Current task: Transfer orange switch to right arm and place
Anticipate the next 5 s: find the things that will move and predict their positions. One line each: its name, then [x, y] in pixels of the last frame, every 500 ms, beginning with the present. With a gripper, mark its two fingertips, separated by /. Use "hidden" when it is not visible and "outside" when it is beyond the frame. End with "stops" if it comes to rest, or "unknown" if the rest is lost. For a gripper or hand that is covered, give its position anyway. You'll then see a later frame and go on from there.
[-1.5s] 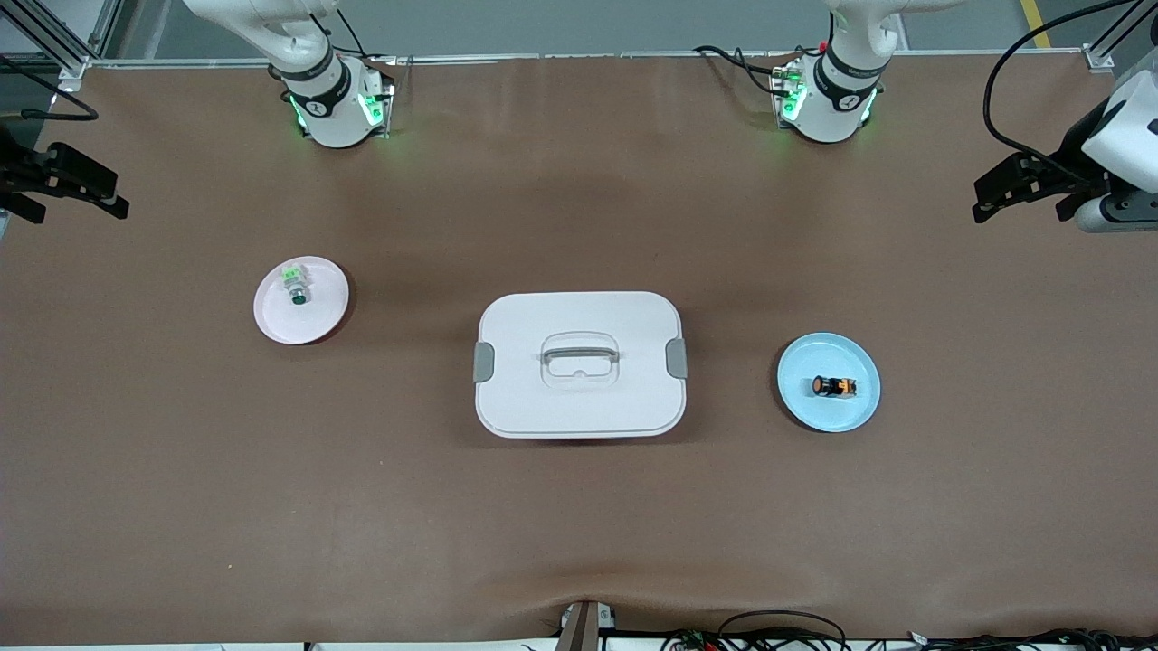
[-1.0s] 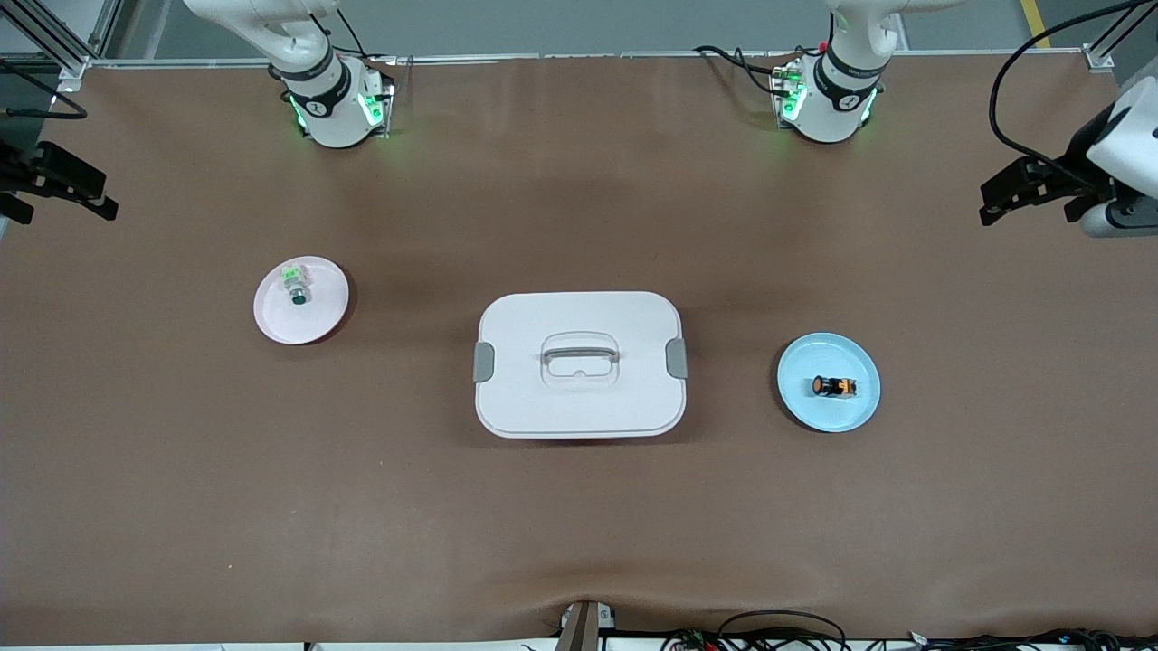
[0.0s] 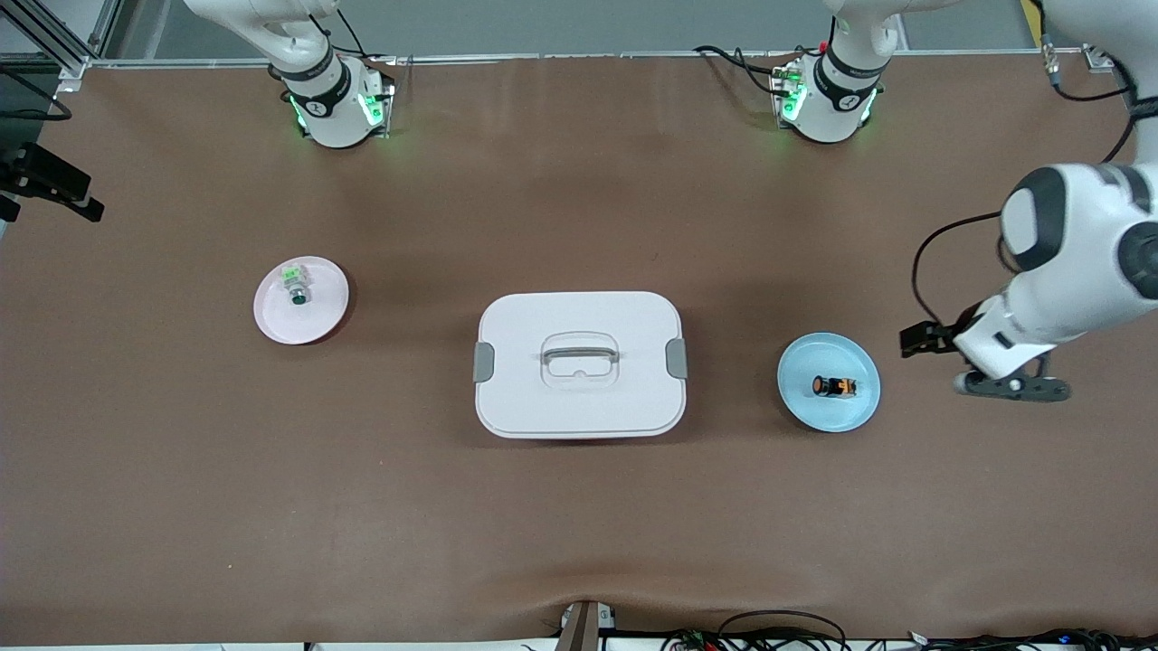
robot's left gripper: [907, 352]/[965, 357] [854, 367]/[906, 375] [832, 383]/[882, 391] [823, 381]/[871, 390] [818, 384]/[865, 392] [813, 383]/[859, 391] [813, 384]/[849, 390] [822, 387]/[860, 393] [804, 365]/[847, 360] [670, 340]/[705, 316] [553, 331]/[578, 297]
robot's right gripper: [20, 215]/[98, 215] [10, 213]/[89, 213] [12, 213]/[91, 213] [12, 213]/[92, 213] [12, 212]/[91, 212] [13, 212]/[92, 212] [13, 212]/[93, 212] [13, 212]/[93, 212] [12, 213]/[92, 213] [8, 212]/[88, 212] outside/[65, 209]

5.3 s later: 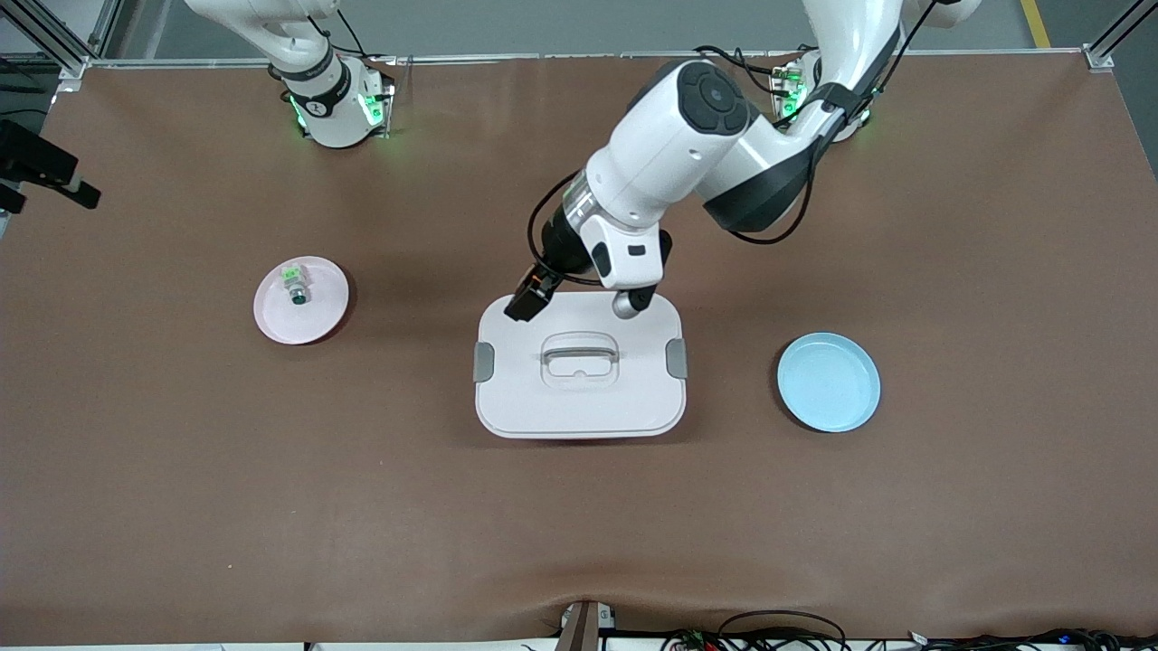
orange and black switch: hidden hidden [499, 254] [503, 264] [505, 269] [506, 274] [507, 277] [507, 278] [507, 278] [497, 280] [456, 286]
robot's left gripper: [513, 315]/[533, 279] [487, 287]/[497, 246] [488, 284]/[496, 242] [492, 290]/[499, 247] [494, 293]/[502, 250] [494, 300]/[501, 258] [494, 305]/[501, 262] [495, 307]/[501, 264] [496, 309]/[502, 266] [499, 316]/[505, 265] [543, 352]/[553, 298]
robot's right gripper: [24, 206]/[94, 202] [165, 255]/[199, 237] [317, 260]/[349, 233] [411, 264]/[439, 240] [430, 270]/[455, 245] [473, 276]/[502, 258] [487, 280]/[514, 262] [501, 289]/[522, 276] [507, 291]/[521, 284] [509, 291]/[522, 283] [501, 298]/[516, 289]

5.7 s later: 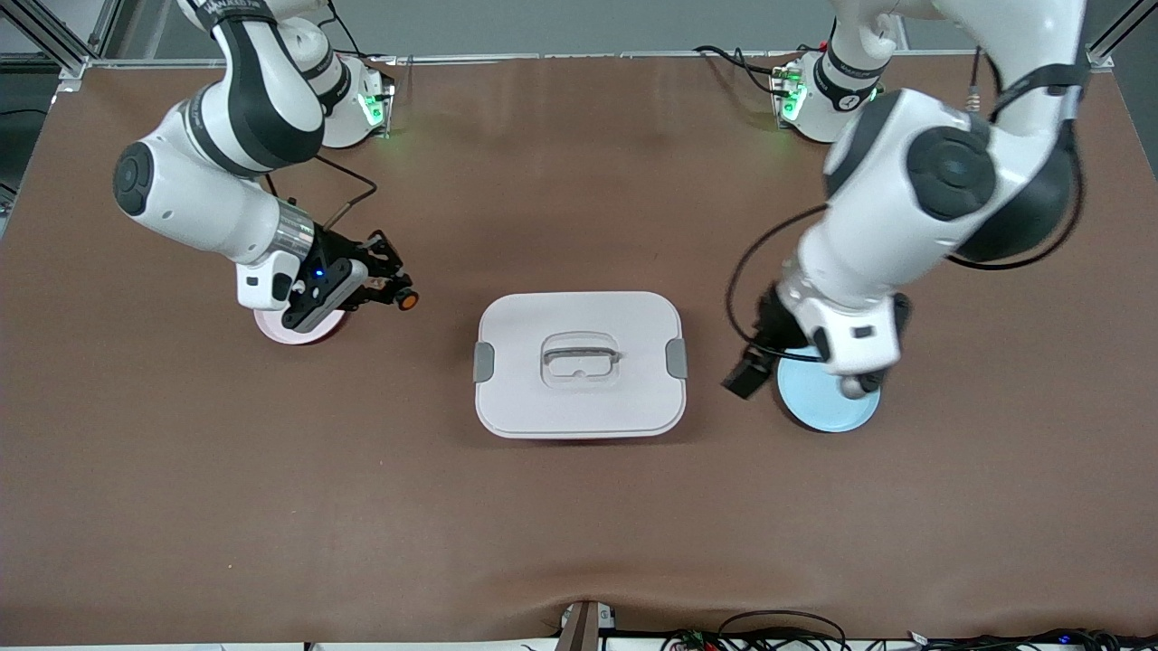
orange and black switch: [400, 295] [354, 287] [315, 287] [293, 297] [285, 307] [291, 320] stops
robot's left gripper: [730, 385]/[758, 332] [845, 399]/[879, 347] [925, 359]/[978, 321] [976, 289]/[1053, 279] [988, 248]/[1072, 256] [995, 233]/[1078, 234] [969, 231]/[1049, 230] [966, 235]/[1045, 235] [964, 246]/[1042, 245] [966, 252]/[1044, 251] [962, 266]/[1039, 266]
robot's right gripper: [390, 298]/[408, 282] [335, 294]/[350, 273] [308, 299]/[317, 277] [277, 309]/[284, 289] [273, 320]/[280, 300] [284, 333]/[292, 315] [290, 337]/[298, 319] [290, 336]/[300, 318] [288, 342]/[307, 302] [280, 349]/[301, 306] [256, 339]/[288, 298]

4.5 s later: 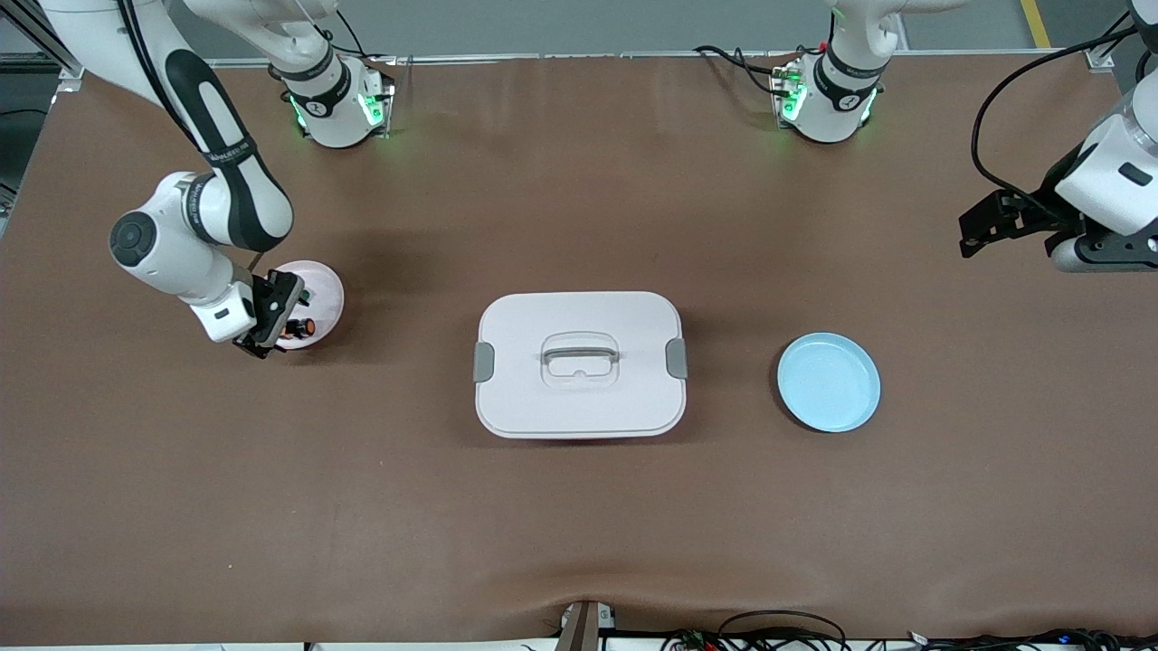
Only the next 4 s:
robot's left gripper: [965, 251]/[1044, 251] [962, 265]/[1039, 265] [973, 276]/[1052, 275] [982, 252]/[1061, 250] [973, 240]/[1051, 238] stops
robot's right gripper: [281, 348]/[302, 306] [259, 341]/[291, 300] [220, 312]/[269, 286] [182, 286]/[240, 284] [97, 266]/[162, 276] [52, 241]/[120, 253] [34, 225]/[100, 239] [43, 218]/[109, 231] [49, 204]/[114, 216]

